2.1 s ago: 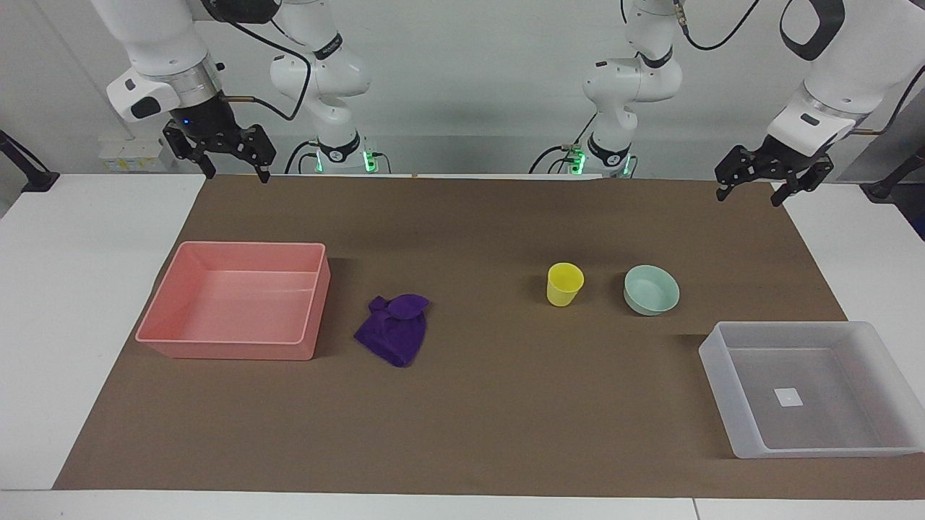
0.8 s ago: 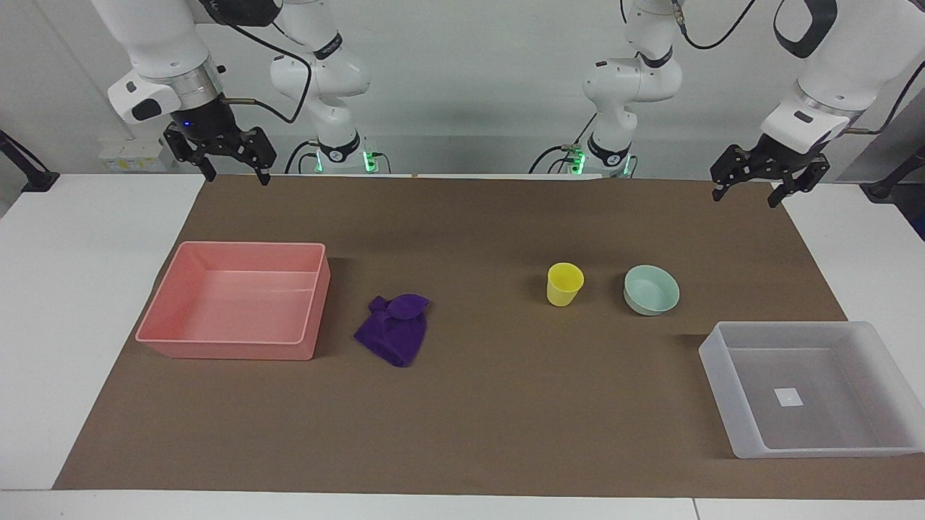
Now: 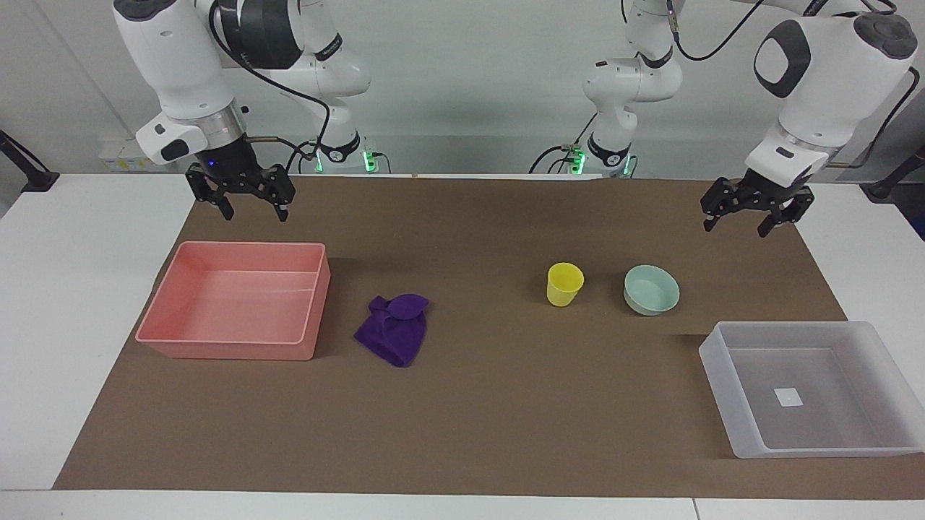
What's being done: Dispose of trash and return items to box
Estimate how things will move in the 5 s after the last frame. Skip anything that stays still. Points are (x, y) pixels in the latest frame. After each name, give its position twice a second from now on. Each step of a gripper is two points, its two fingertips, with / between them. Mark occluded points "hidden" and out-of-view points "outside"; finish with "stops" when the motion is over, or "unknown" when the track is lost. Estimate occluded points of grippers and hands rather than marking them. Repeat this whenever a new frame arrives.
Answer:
purple cloth: (393, 329) (393, 329) (393, 329) (393, 329) (394, 331) (378, 315) (317, 287) (251, 290) (249, 301) (259, 309) (260, 311)
mint green bowl: (652, 289) (652, 289) (652, 289) (652, 289) (652, 289) (651, 289) (649, 289) (666, 288) (720, 301) (778, 341) (811, 378)
robot's left gripper: (710, 229)/(760, 233) (694, 259)/(741, 264) (673, 277)/(715, 280) (662, 284)/(702, 287) (657, 287)/(695, 288) (659, 289)/(683, 289) (670, 290)/(670, 290) (689, 287)/(690, 287) (745, 295)/(746, 295) (807, 332)/(808, 331) (840, 374)/(841, 374)
robot's right gripper: (232, 217)/(283, 218) (287, 279)/(335, 277) (364, 324)/(408, 321) (378, 331)/(418, 327) (387, 330)/(402, 328) (377, 317)/(382, 317) (314, 279)/(318, 279) (241, 286)/(246, 286) (246, 298)/(251, 298) (237, 299)/(263, 299) (213, 259)/(259, 259)

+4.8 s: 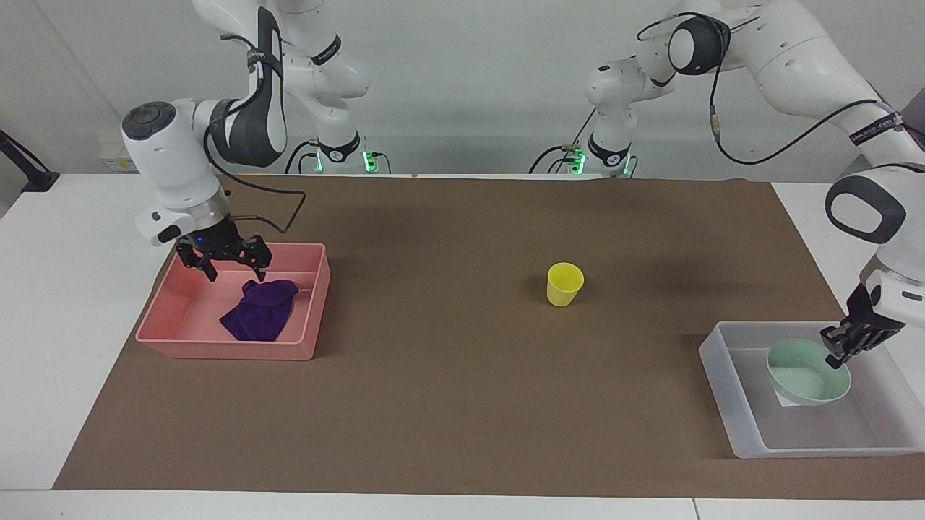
mint green bowl: (808, 371) (814, 389) (799, 391) (793, 391) stops
robot's left gripper: (835, 364)/(836, 364) (841, 383)/(841, 382) (825, 386)/(826, 386) (817, 385)/(820, 384) (808, 381)/(838, 375) (783, 347)/(828, 344) (712, 304)/(758, 305) (614, 302)/(657, 305) (577, 283)/(617, 288) (563, 280)/(602, 285) (570, 286)/(588, 288)
robot's right gripper: (216, 278)/(261, 278) (208, 225)/(256, 229) (190, 183)/(240, 192) (189, 183)/(239, 191) (199, 184)/(250, 191) stops

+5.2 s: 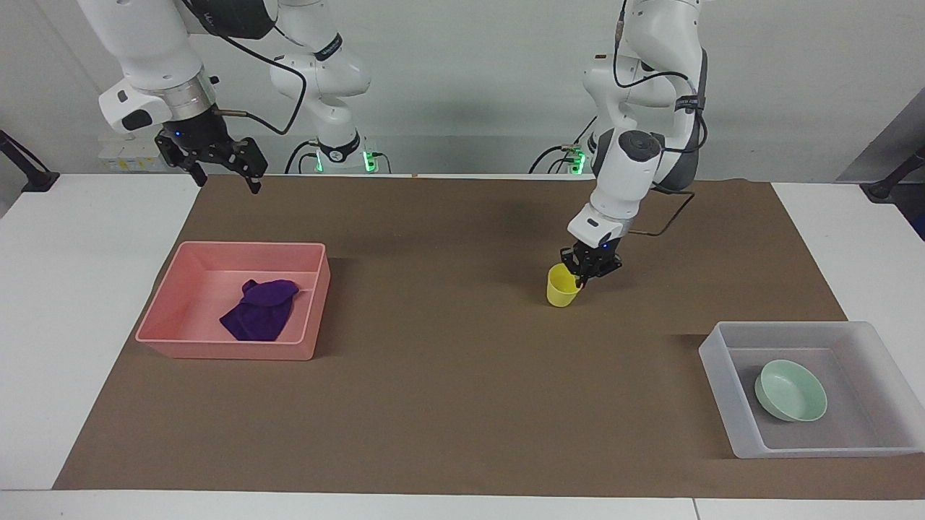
yellow cup: (564, 285) (573, 285) (650, 294) (760, 319) (809, 347) (809, 359) (796, 363) stops
robot's left gripper: (577, 287)/(580, 287) (582, 286)/(583, 286) (658, 291)/(659, 291) (783, 311)/(784, 310) (842, 340)/(843, 340) (823, 356)/(824, 356) (817, 358)/(818, 358) (806, 359)/(807, 359) (801, 361)/(817, 356) (794, 350)/(834, 346) (741, 313)/(784, 316)

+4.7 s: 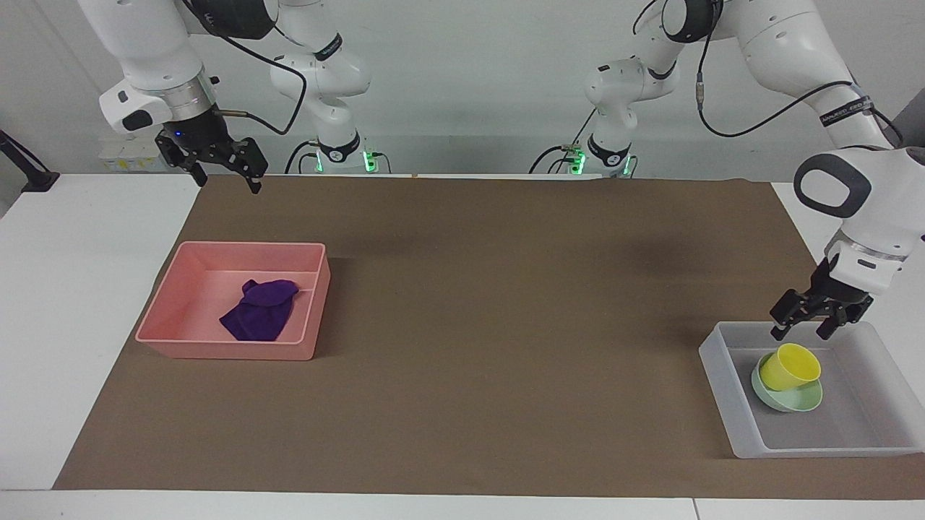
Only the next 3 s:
robot's left gripper: (781, 338)/(823, 337) (724, 300)/(768, 306) (696, 254)/(743, 263) (705, 225)/(757, 233) (716, 212)/(770, 222) (715, 209)/(767, 217) (721, 207)/(772, 209)

